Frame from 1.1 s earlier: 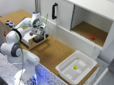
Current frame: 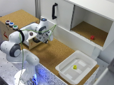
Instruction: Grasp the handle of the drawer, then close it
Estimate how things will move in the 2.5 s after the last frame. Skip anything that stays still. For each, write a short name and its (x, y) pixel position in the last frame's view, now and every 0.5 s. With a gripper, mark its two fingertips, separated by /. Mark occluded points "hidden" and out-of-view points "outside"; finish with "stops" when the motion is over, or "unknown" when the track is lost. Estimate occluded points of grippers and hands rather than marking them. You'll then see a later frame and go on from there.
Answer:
wooden drawer with black handle: (33, 37) (33, 37) (32, 36) (29, 34) (27, 32) (25, 31)
gripper: (48, 40)/(46, 39) (45, 38)/(45, 38) (43, 36)/(43, 35) (40, 33)/(40, 33) (37, 30)/(37, 30) (39, 32)/(39, 32)

